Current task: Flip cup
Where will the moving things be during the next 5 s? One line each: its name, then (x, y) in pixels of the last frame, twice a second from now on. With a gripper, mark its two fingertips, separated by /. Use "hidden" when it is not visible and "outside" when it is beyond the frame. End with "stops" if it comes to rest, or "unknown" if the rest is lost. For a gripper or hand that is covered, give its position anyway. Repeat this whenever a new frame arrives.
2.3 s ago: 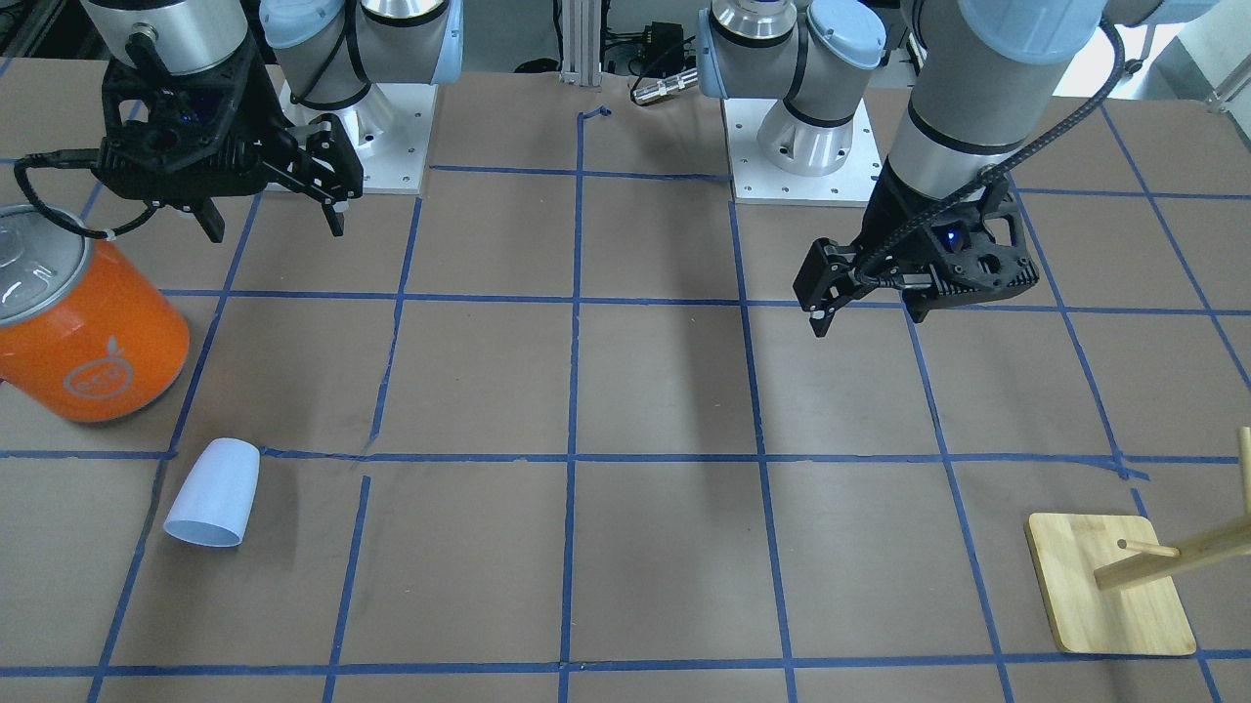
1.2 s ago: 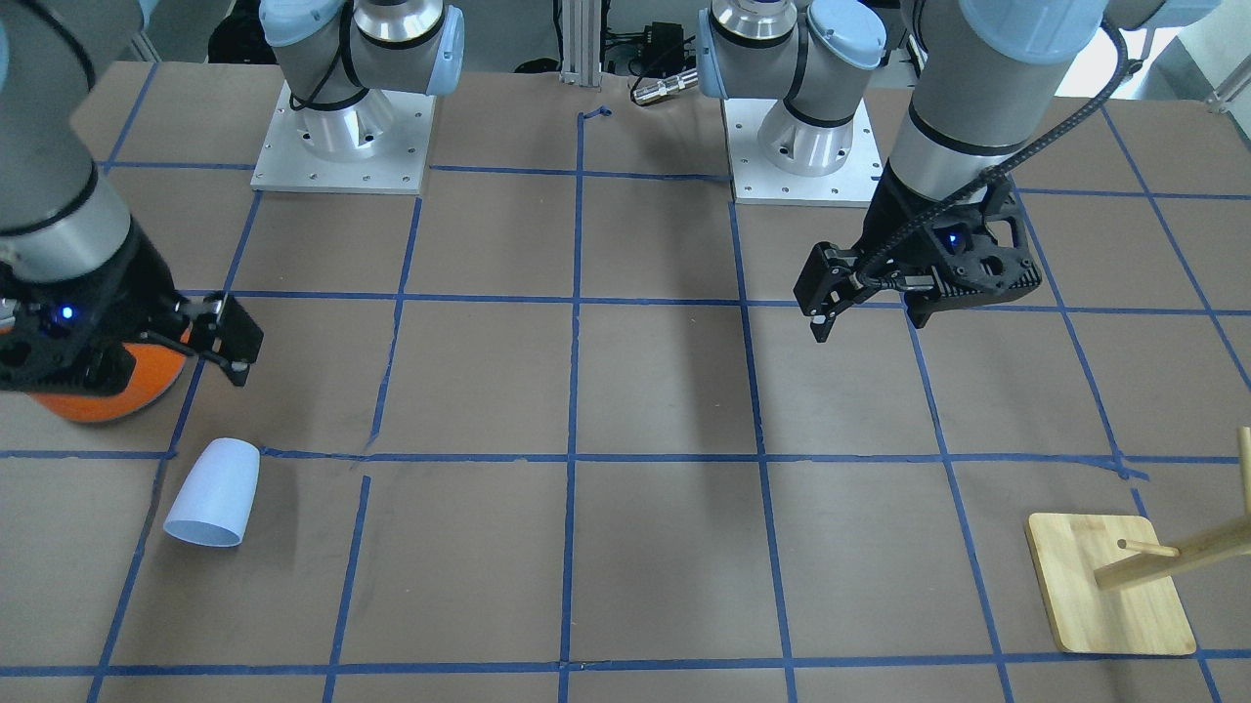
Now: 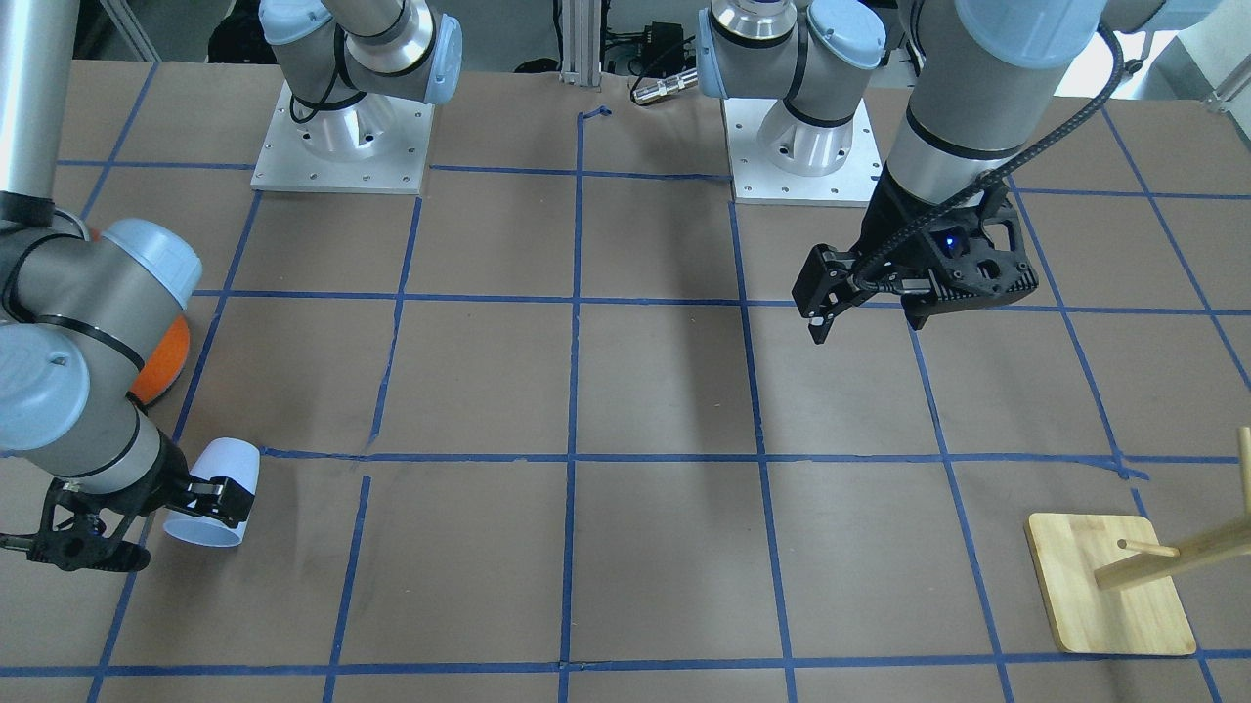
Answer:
light blue cup: (213, 492) (215, 492) (217, 492) (216, 492) (215, 492) (216, 491) (253, 489) (412, 483) (541, 453) (585, 446) (599, 448)
robot's right gripper: (232, 518)/(150, 507) (247, 521)/(167, 513) (259, 513)/(182, 510) (251, 522)/(172, 520) (246, 531)/(168, 529) (245, 529)/(174, 528) (274, 525)/(197, 531) (456, 495)/(383, 520) (599, 448)/(548, 489) (642, 427)/(622, 479) (643, 425)/(642, 478)

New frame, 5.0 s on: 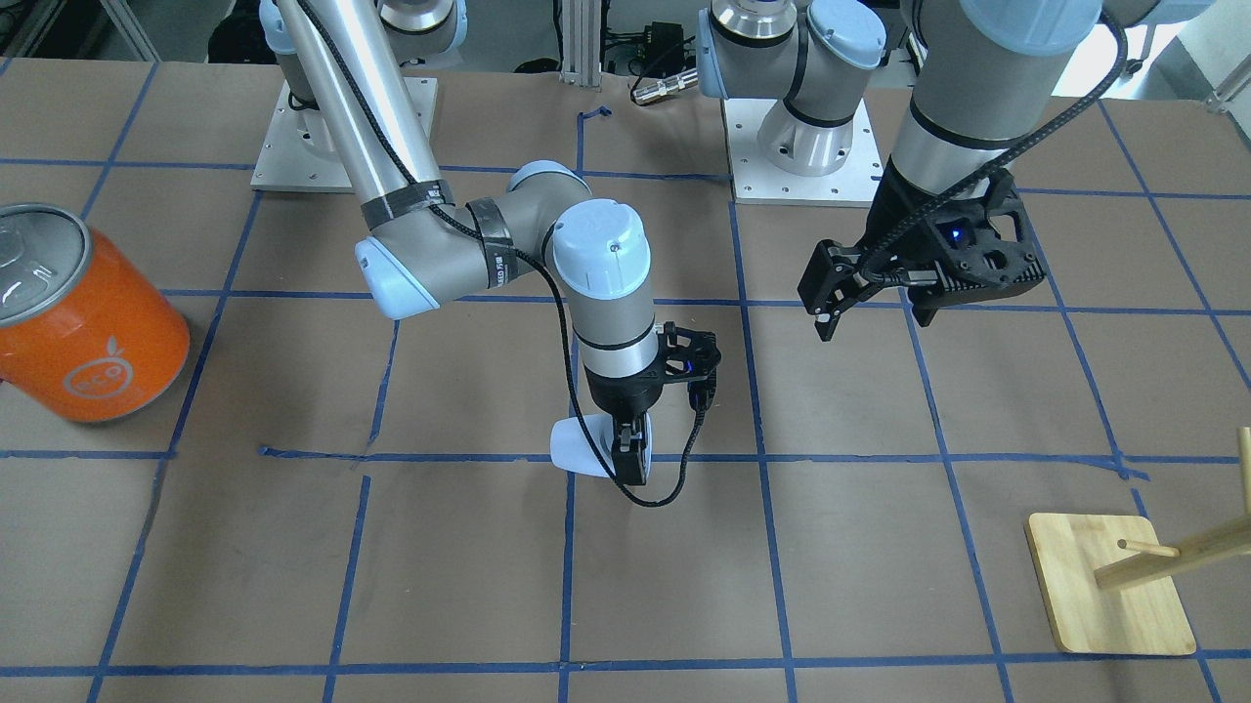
light blue cup: (598, 447) (605, 452) (612, 457) (616, 459) (616, 459) (616, 459) (616, 459) (614, 460) (611, 460) (637, 473) (696, 499)
robot's left gripper: (914, 321)/(825, 335) (912, 323)/(824, 337) (911, 323)/(824, 337) (911, 323)/(824, 338) (883, 341)/(800, 354) (792, 402)/(721, 406) (720, 433)/(656, 433) (676, 457)/(616, 454) (649, 456)/(594, 454) (631, 464)/(611, 465) (675, 508)/(670, 508)
robot's right gripper: (643, 425)/(641, 478) (649, 435)/(651, 487) (642, 424)/(643, 485) (590, 386)/(573, 455) (467, 303)/(407, 368) (367, 240)/(271, 283) (315, 224)/(206, 243) (305, 216)/(196, 220) (308, 214)/(200, 217) (299, 227)/(187, 228) (300, 227)/(189, 228)

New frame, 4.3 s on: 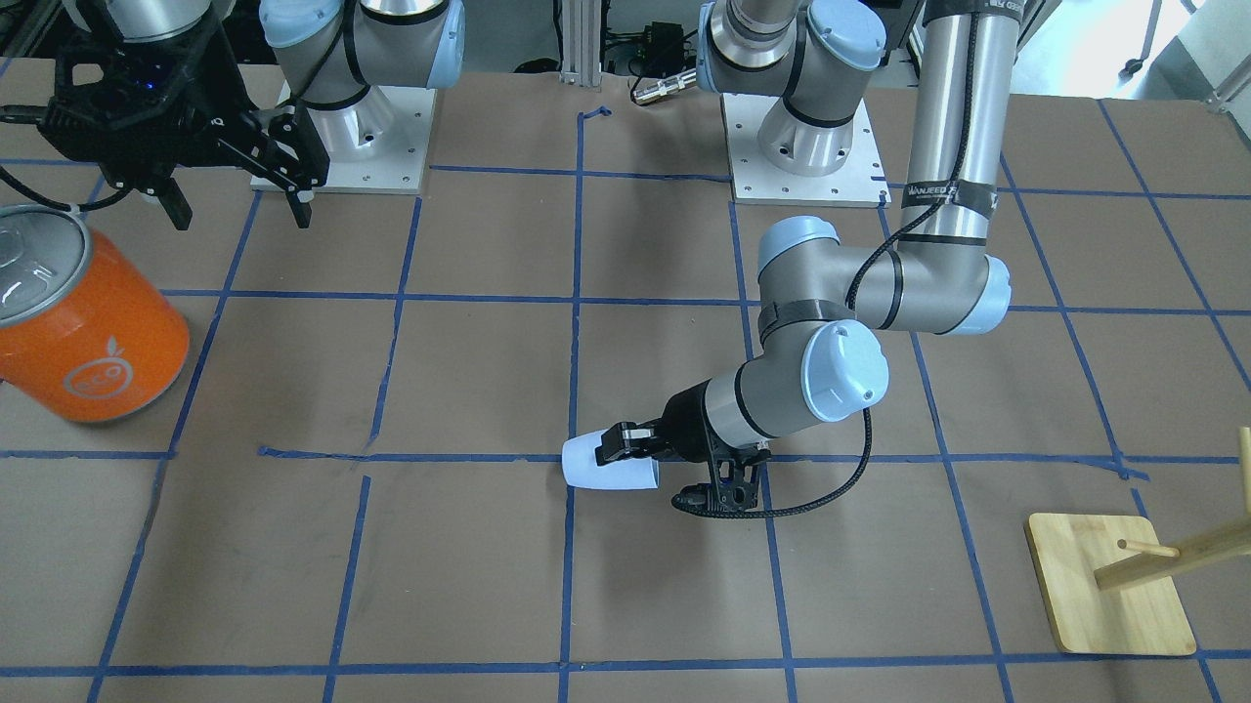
light blue cup: (610, 461) (668, 487) (727, 512) (794, 536) (862, 559) (905, 569) (892, 554) (884, 544) stops
robot's left gripper: (633, 456)/(597, 457) (661, 489)/(644, 490) (707, 522)/(703, 523) (830, 560)/(824, 559) (876, 583)/(871, 583) (876, 567)/(871, 567) (870, 560)/(865, 559) (881, 550)/(847, 549) (932, 480)/(845, 480) (952, 337)/(858, 339) (935, 265)/(842, 265)

